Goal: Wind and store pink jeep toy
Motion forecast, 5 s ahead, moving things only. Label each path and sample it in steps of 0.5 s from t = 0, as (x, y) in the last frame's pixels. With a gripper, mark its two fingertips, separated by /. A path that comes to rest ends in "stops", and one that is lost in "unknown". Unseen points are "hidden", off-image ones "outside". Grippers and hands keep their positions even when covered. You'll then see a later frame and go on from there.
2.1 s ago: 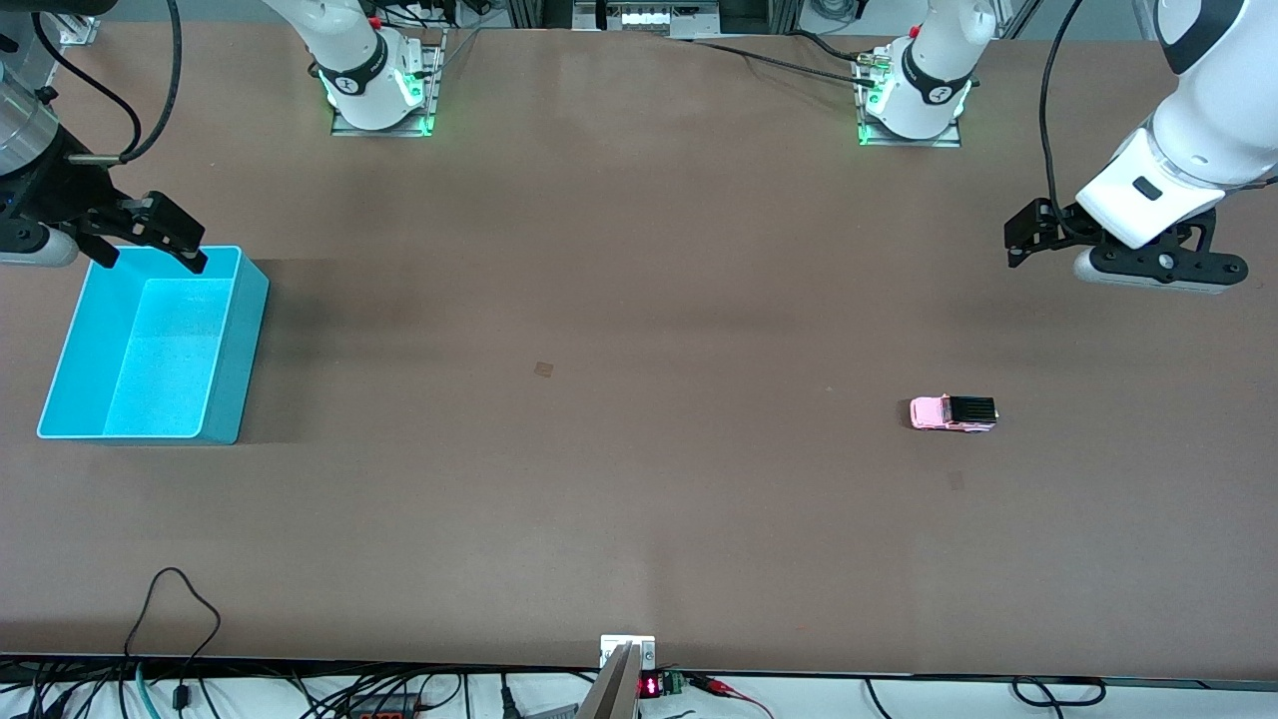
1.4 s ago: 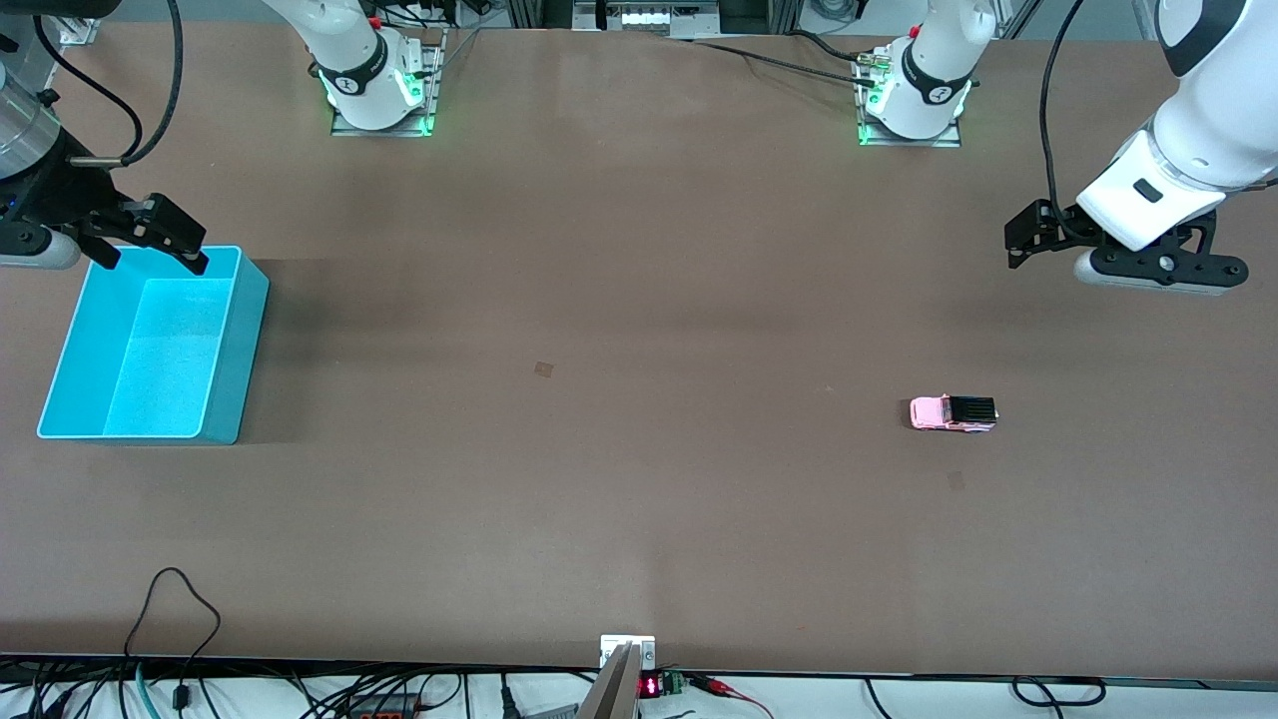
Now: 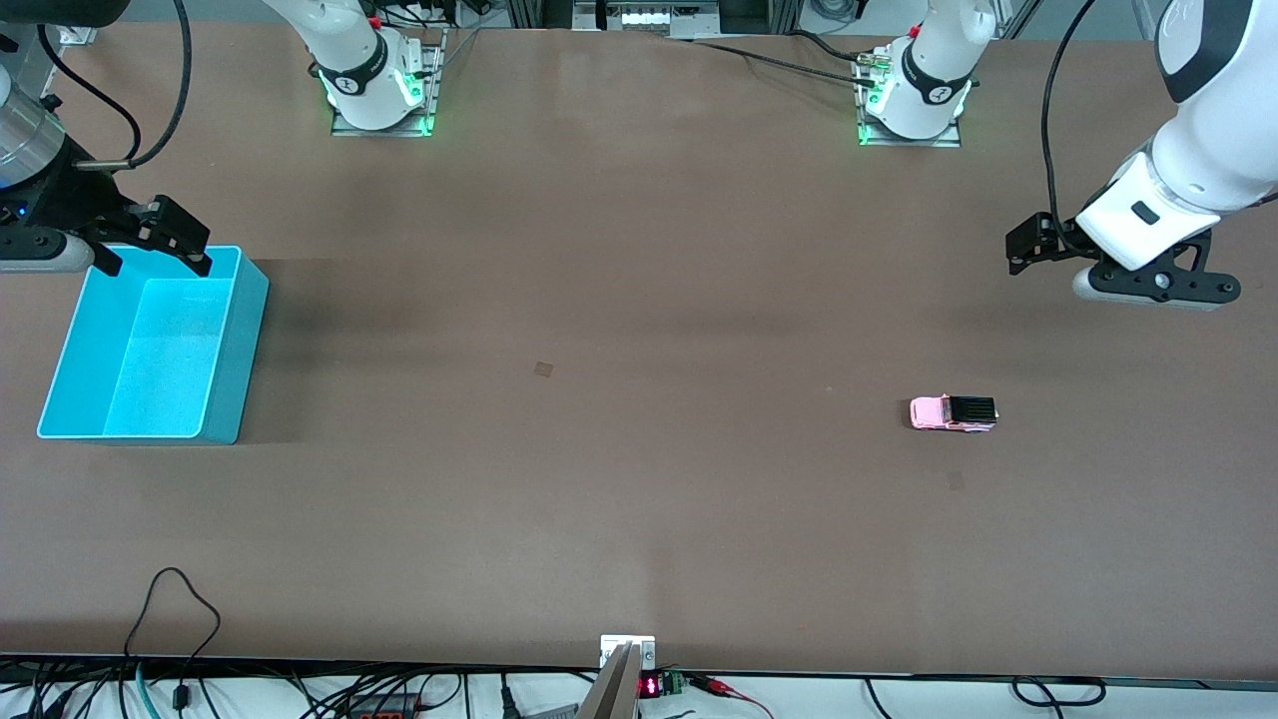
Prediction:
pink toy jeep: (955, 411) (955, 411) (955, 411) (955, 411) (955, 411) (955, 411) (952, 411) (934, 410) (916, 407) (940, 405) (999, 407)
robot's left gripper: (1015, 267)/(1092, 275) (1014, 257)/(1083, 289) (1028, 291)/(1069, 344) (1004, 359)/(1017, 417) (972, 374)/(978, 427) (961, 386)/(967, 437) (958, 399)/(962, 427) (947, 400)/(950, 427) (908, 392)/(909, 419) (947, 395)/(948, 422) (1032, 398)/(1034, 425)

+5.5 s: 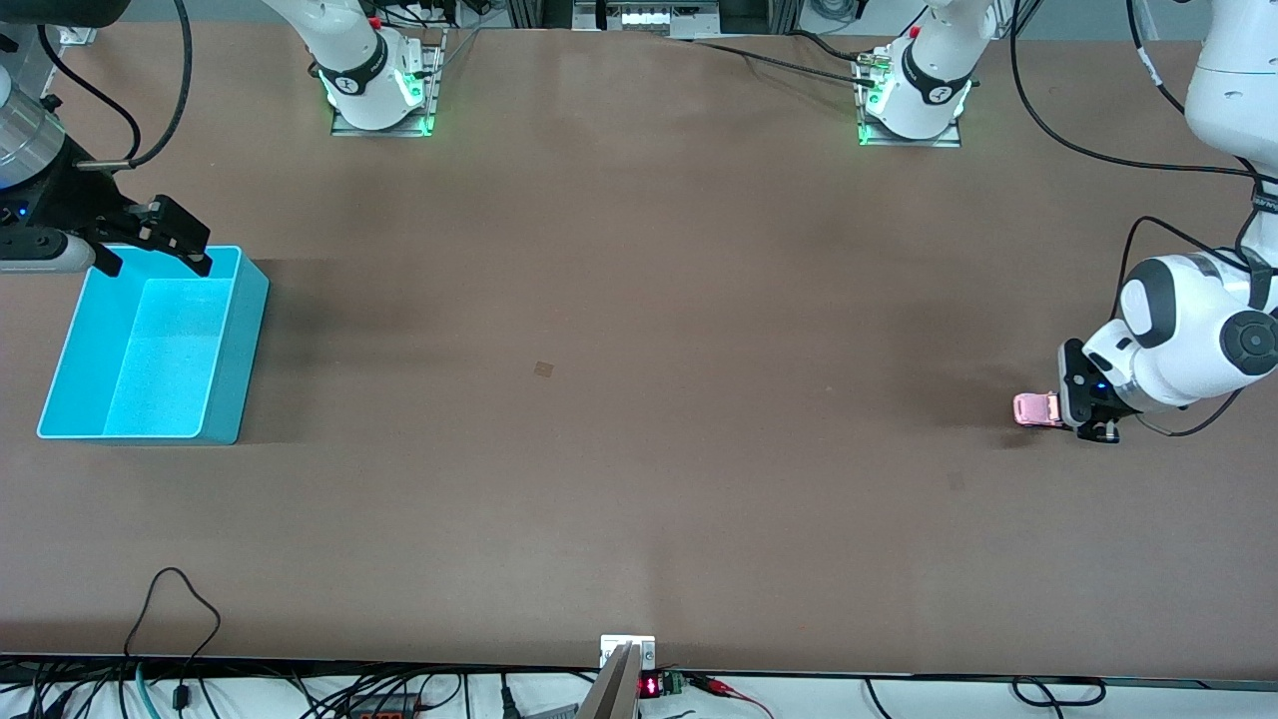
pink toy jeep: (1056, 409) (1071, 409) (1061, 407) (1009, 405) (920, 404) (796, 400) (634, 394) (461, 386) (374, 380) (294, 374) (286, 373)
robot's left gripper: (1064, 397)/(1067, 424) (1082, 397)/(1086, 424) (1077, 378)/(1082, 428) (1084, 376)/(1090, 432) (1057, 365)/(1076, 423) (1022, 349)/(1063, 400) (1019, 338)/(1078, 381) (1051, 329)/(1127, 348) (1076, 332)/(1154, 336) (1075, 319)/(1153, 322) (1070, 303)/(1147, 308)
robot's right gripper: (120, 270)/(202, 270) (120, 270)/(202, 270) (120, 270)/(202, 270) (120, 271)/(202, 270) (120, 270)/(202, 270) (120, 271)/(202, 270) (120, 270)/(202, 270) (119, 270)/(202, 270) (120, 270)/(202, 270) (146, 276)/(225, 272) (205, 319)/(264, 281)

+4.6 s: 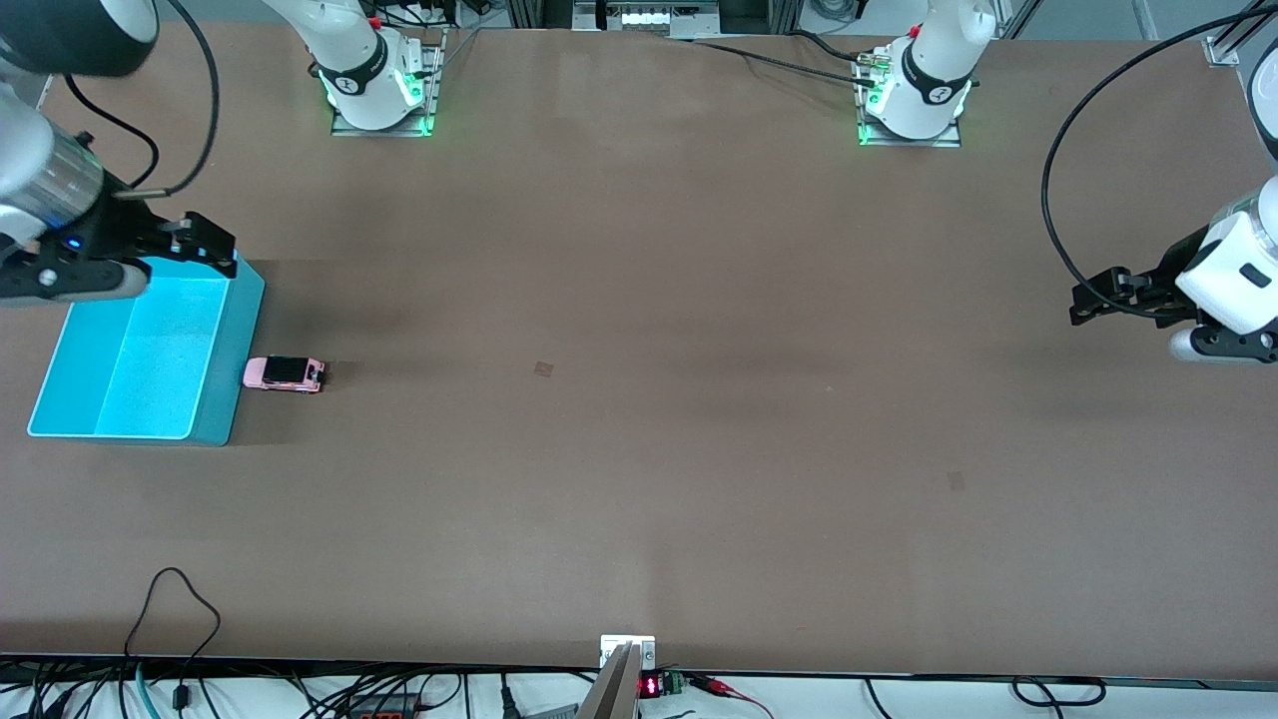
pink toy jeep: (286, 373) (286, 373) (286, 373) (286, 373) (286, 373) (281, 377) (272, 382) (239, 373) (181, 348) (151, 330) (174, 329)
robot's left gripper: (1075, 317)/(1153, 320) (1068, 303)/(1146, 308) (1063, 299)/(1141, 305) (1057, 297)/(1135, 304) (1039, 293)/(1118, 301) (1009, 286)/(1087, 292) (1008, 285)/(1086, 291) (1001, 281)/(1079, 289) (1006, 281)/(1084, 285) stops
robot's right gripper: (153, 277)/(230, 271) (210, 324)/(267, 284) (257, 366)/(291, 315) (274, 387)/(291, 336) (275, 392)/(291, 342) (279, 384)/(287, 358) (265, 395)/(277, 369) (223, 380)/(249, 360) (146, 348)/(178, 342) (127, 332)/(156, 331) (155, 330)/(183, 330)

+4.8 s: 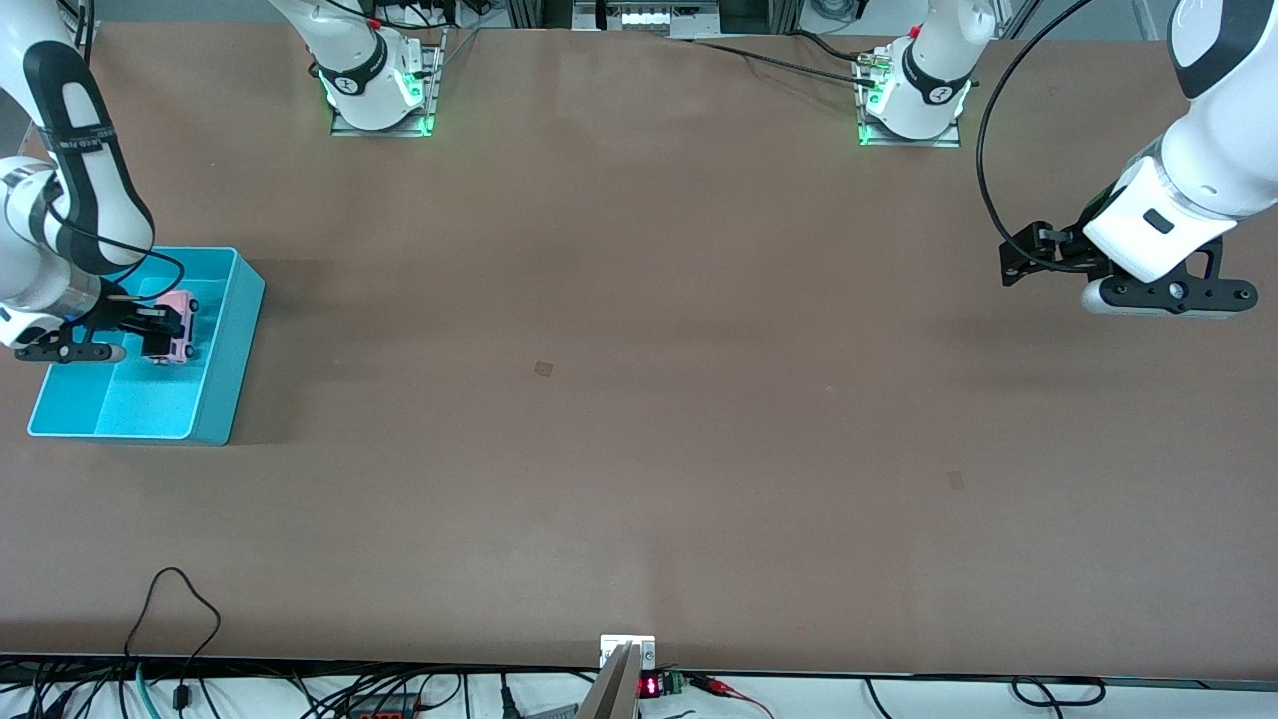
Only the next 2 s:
robot's right gripper: (150, 330)/(179, 330) (144, 333)/(188, 333) (115, 352)/(175, 346) (103, 362)/(170, 349) (137, 322)/(209, 318)

